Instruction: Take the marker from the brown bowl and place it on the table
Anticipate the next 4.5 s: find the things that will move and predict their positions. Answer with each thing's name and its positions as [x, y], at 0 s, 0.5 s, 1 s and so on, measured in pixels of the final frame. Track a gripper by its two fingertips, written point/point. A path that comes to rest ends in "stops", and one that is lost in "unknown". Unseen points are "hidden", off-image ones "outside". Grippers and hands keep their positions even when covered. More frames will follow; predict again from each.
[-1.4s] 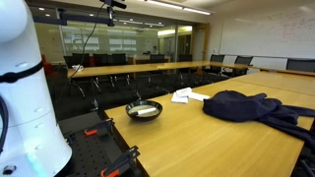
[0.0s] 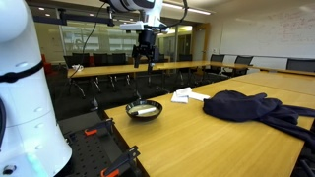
white marker with black cap: [143, 112] [143, 112] [143, 112] [143, 112] [143, 112] [143, 111] [154, 109] [170, 106] [183, 132] [177, 133]
gripper: [149, 72]/[137, 68] [149, 88]/[138, 83] [151, 100]/[142, 94] [150, 114]/[142, 107] [151, 115]/[145, 109] [149, 114]/[147, 111] [152, 102]/[151, 101] [176, 102]/[173, 101] [192, 113]/[186, 112] [184, 103]/[169, 99]

